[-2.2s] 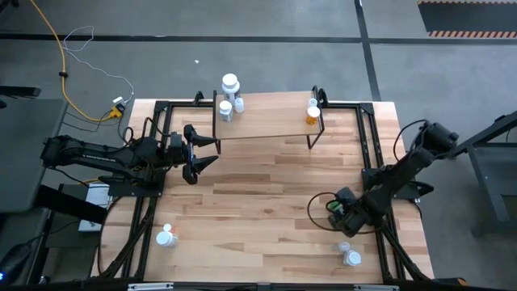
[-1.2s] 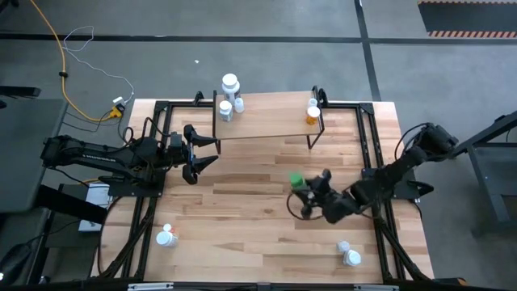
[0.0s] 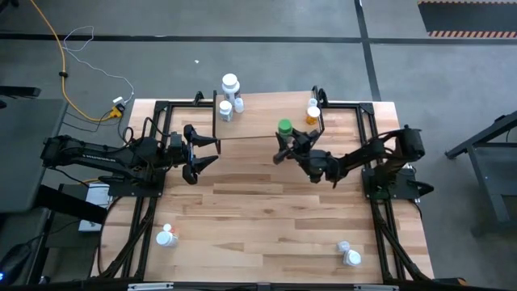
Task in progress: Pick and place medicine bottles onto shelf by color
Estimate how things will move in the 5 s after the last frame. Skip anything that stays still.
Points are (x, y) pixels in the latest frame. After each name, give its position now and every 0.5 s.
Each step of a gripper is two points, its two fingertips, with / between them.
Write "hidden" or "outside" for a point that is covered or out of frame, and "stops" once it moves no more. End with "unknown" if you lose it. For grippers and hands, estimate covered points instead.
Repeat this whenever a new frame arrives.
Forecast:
green bottle: (285, 131) (275, 123) (279, 123) (280, 120) (288, 119) (291, 120) stops
robot's right gripper: (276, 132)/(286, 126) (266, 123)/(277, 118) (271, 122)/(282, 118) (272, 122)/(283, 118) (279, 121)/(289, 116) (284, 120)/(294, 116) (284, 120)/(294, 116) (284, 120)/(294, 116) (282, 121)/(297, 116) (283, 118)/(299, 113) (284, 114)/(300, 110)

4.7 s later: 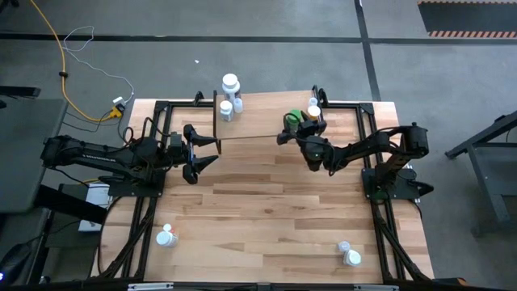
small white bottle: (343, 247) (343, 247) (343, 247) (343, 247) (343, 247) (343, 247) hidden hidden hidden (297, 225) (302, 168)
robot's right gripper: (284, 116)/(300, 111) (283, 112)/(299, 107) (294, 104)/(311, 97) (302, 166)/(304, 149) (305, 212)/(302, 198) (337, 246)/(349, 236) (337, 250)/(352, 242) (338, 249)/(352, 241) (344, 248)/(350, 244) (314, 235)/(318, 230) (303, 172)/(307, 167)

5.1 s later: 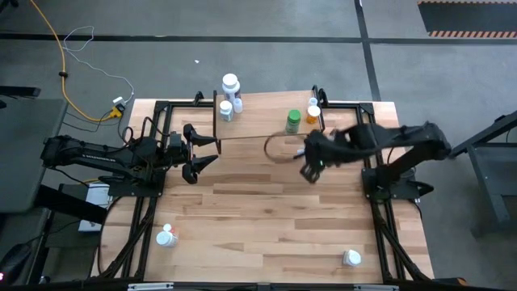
small white bottle: (303, 154) hidden hidden hidden hidden hidden hidden (313, 125) stops
robot's left gripper: (217, 140)/(218, 156) (217, 140)/(218, 156) (217, 140)/(218, 156) (217, 140)/(218, 156) (217, 140)/(218, 156) (217, 140)/(218, 156) (218, 140)/(218, 156) (218, 141)/(219, 157) (219, 143)/(220, 159) (219, 149)/(219, 165) (219, 160)/(217, 177)
robot's right gripper: (308, 161)/(312, 156) (315, 137)/(320, 134) (315, 131)/(321, 129) (314, 129)/(323, 126) (311, 125)/(319, 122) (315, 125)/(322, 120) (314, 153)/(319, 146) (292, 188)/(292, 179) (288, 175)/(288, 164) stops

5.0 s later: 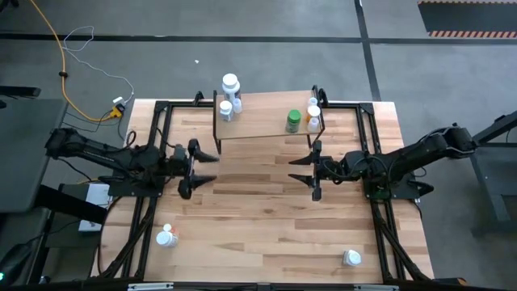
large white bottle: (167, 239) (167, 239) hidden (167, 239) (167, 239) (167, 240) (185, 222) (221, 176) (241, 131) hidden hidden
robot's left gripper: (219, 160)/(217, 177) (206, 193)/(204, 209) (178, 221)/(179, 238) (164, 231)/(166, 247) (163, 229)/(164, 246) (162, 233)/(163, 243) (170, 237)/(169, 248) (216, 174)/(217, 185) (240, 124)/(244, 132) (235, 114)/(241, 122) (232, 111)/(240, 119)

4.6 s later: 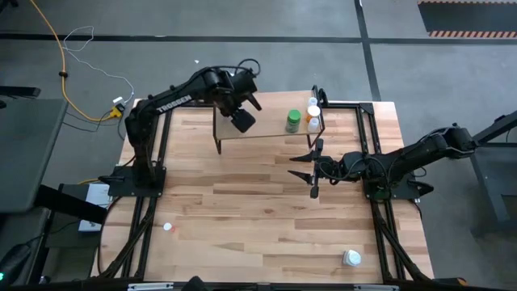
robot's left gripper: (234, 114)/(240, 121) (233, 111)/(241, 119) (236, 97)/(245, 107) (243, 105)/(251, 119) (200, 178)/(200, 194) (171, 201)/(172, 217) (169, 213)/(169, 228) (169, 215)/(169, 229) (168, 218)/(168, 233) (167, 211)/(163, 226) (171, 210)/(165, 223)

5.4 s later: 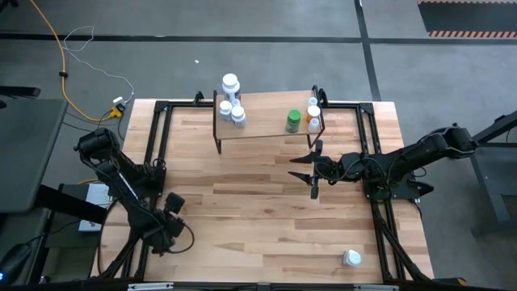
small red bottle with white cap: hidden hidden hidden hidden (233, 203) (241, 177) stops
robot's left gripper: (175, 213)/(167, 224) (175, 213)/(168, 222) (175, 214)/(172, 218) (203, 216)/(200, 221) (237, 206)/(235, 212) (244, 175)/(244, 181) stops
robot's right gripper: (288, 171)/(289, 161) (288, 171)/(289, 161) (288, 171)/(289, 161) (288, 171)/(289, 161) (288, 172)/(289, 162) (283, 176)/(283, 165) (260, 179)/(261, 166) (241, 187)/(242, 169) (239, 184)/(240, 170) stops

